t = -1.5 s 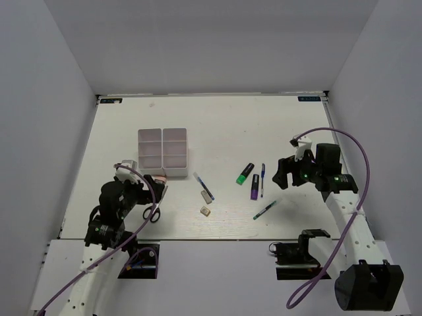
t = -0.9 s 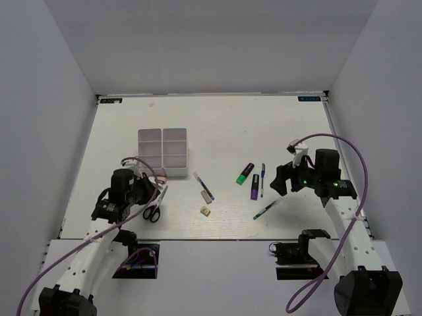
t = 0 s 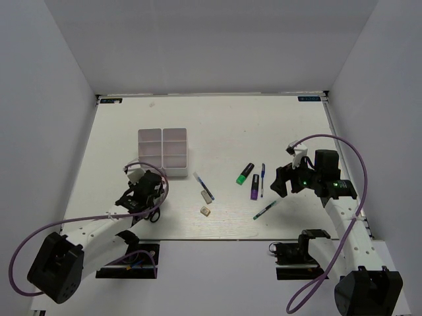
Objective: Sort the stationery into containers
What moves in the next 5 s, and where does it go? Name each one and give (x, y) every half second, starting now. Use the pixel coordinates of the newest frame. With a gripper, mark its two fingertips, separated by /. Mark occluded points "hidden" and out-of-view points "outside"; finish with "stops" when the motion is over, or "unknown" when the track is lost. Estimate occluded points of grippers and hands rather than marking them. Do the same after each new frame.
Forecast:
small pink stationery item: (158, 180) hidden hidden hidden hidden hidden (156, 128) (156, 128) hidden hidden hidden
robot's left gripper: (149, 188)/(157, 184) (154, 187)/(160, 183) (156, 186)/(158, 184) (158, 187)/(159, 186) (162, 175)/(163, 174) (154, 139)/(155, 138) (153, 136)/(154, 135) (154, 136)/(154, 135) (152, 139)/(154, 134) (158, 136)/(158, 136) (159, 192)/(159, 192)

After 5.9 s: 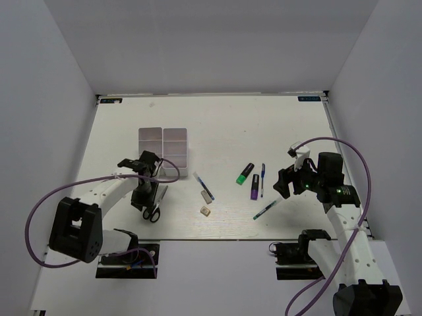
black-handled scissors: (155, 206) (155, 206) (155, 206) (152, 201) (152, 200) (162, 185) (188, 135) (188, 126) (185, 127) (185, 129) (188, 132)
robot's left gripper: (142, 210)/(149, 211) (142, 209)/(145, 209) (144, 210)/(147, 209) (143, 210)/(146, 210) (144, 209)/(144, 209) (154, 195)/(154, 195) (184, 146)/(184, 146) (192, 136)/(192, 136) (191, 131)/(191, 131) (195, 137)/(195, 137) (197, 140)/(197, 140)

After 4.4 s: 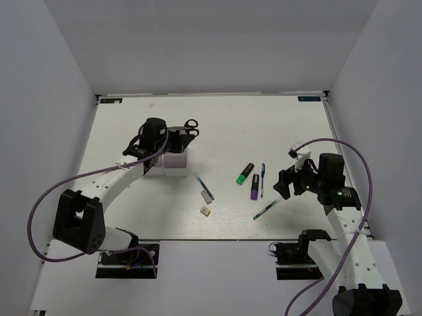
black-handled scissors: (185, 128) (189, 132) (187, 132) (186, 134) (185, 136) (186, 136) (187, 136) (181, 134) (173, 132) stops
robot's left gripper: (194, 136)/(194, 136) (197, 139)/(197, 139) (196, 140)/(196, 140) (196, 140)/(196, 140) (193, 143)/(193, 143) (190, 141)/(190, 140) (189, 141)/(189, 139) (187, 140)/(185, 134) (184, 133)/(184, 133) (172, 183)/(172, 183) (150, 202)/(167, 208)
robot's right gripper: (274, 186)/(290, 175) (275, 185)/(291, 175) (275, 185)/(291, 175) (275, 185)/(291, 175) (275, 185)/(291, 175) (275, 185)/(292, 175) (275, 185)/(292, 175) (275, 185)/(292, 175) (278, 184)/(288, 177) (268, 173)/(273, 170) (239, 169)/(252, 169)

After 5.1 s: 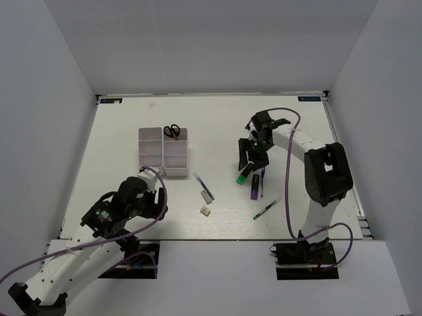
green highlighter: (245, 173) (245, 174) (247, 174) (226, 161) (199, 152) hidden hidden hidden hidden (184, 149) (184, 149)
robot's left gripper: (150, 202)/(167, 208) (150, 200)/(167, 205) (148, 203)/(165, 207) (148, 205)/(164, 209) (145, 205)/(161, 208) (143, 207)/(159, 209) (143, 208)/(158, 210) (148, 209)/(156, 210) (159, 205)/(169, 207) (156, 204)/(169, 207) (154, 206)/(167, 209)
robot's right gripper: (240, 169)/(253, 170) (240, 170)/(252, 172) (245, 170)/(251, 171) (233, 169)/(237, 168) (188, 144)/(188, 139) (171, 154)/(170, 148) (169, 148)/(169, 143) (167, 151)/(168, 134) (213, 142)/(224, 130) (246, 179)/(259, 177) (248, 183)/(259, 182)

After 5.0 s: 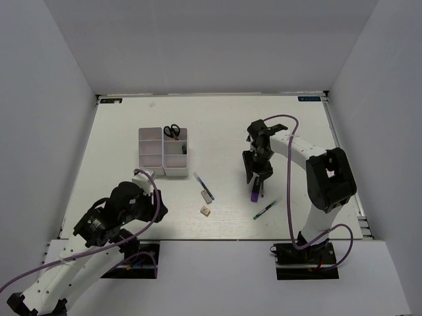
purple highlighter: (256, 189) (256, 189) (255, 189) (225, 164) (196, 146) (171, 144) (171, 147) stops
robot's left gripper: (154, 206)/(167, 209) (154, 207)/(167, 210) (154, 207)/(166, 210) (153, 207)/(166, 210) (151, 206)/(164, 209) (149, 204)/(163, 207) (149, 204)/(163, 207) (162, 203)/(162, 203) (191, 189)/(205, 190) (203, 179)/(209, 177) (204, 184)/(210, 181)
robot's right gripper: (248, 183)/(259, 182) (250, 189)/(262, 188) (252, 189)/(260, 188) (239, 175)/(244, 174) (185, 151)/(186, 146) (165, 145)/(166, 140) (167, 148)/(167, 141) (177, 139)/(177, 139) (263, 169)/(263, 169) (272, 176)/(276, 175) (274, 175)/(278, 174)

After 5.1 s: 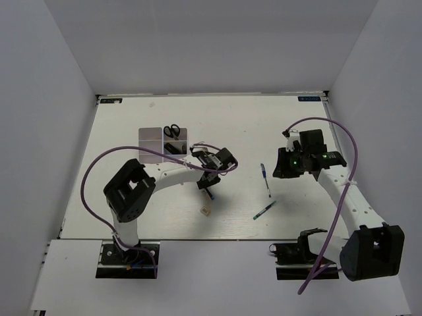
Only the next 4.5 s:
blue pen with clear cap: (204, 186) (204, 186) (206, 187) hidden hidden hidden hidden hidden hidden (146, 157)
robot's left gripper: (203, 184)/(210, 182) (199, 186)/(205, 184) (207, 185)/(207, 185) (187, 149)/(187, 149) (146, 132)/(146, 132) (147, 131)/(147, 131) (148, 136)/(148, 136) (143, 141)/(148, 140) (154, 139)/(154, 139) (160, 185)/(175, 187)
robot's right gripper: (274, 174)/(278, 174) (275, 174)/(279, 174) (270, 174)/(285, 174) (272, 174)/(282, 174) (271, 175)/(282, 175) (271, 175)/(282, 175) (271, 175)/(282, 175) (270, 175)/(282, 175) (276, 178)/(280, 178) (267, 183)/(275, 181)

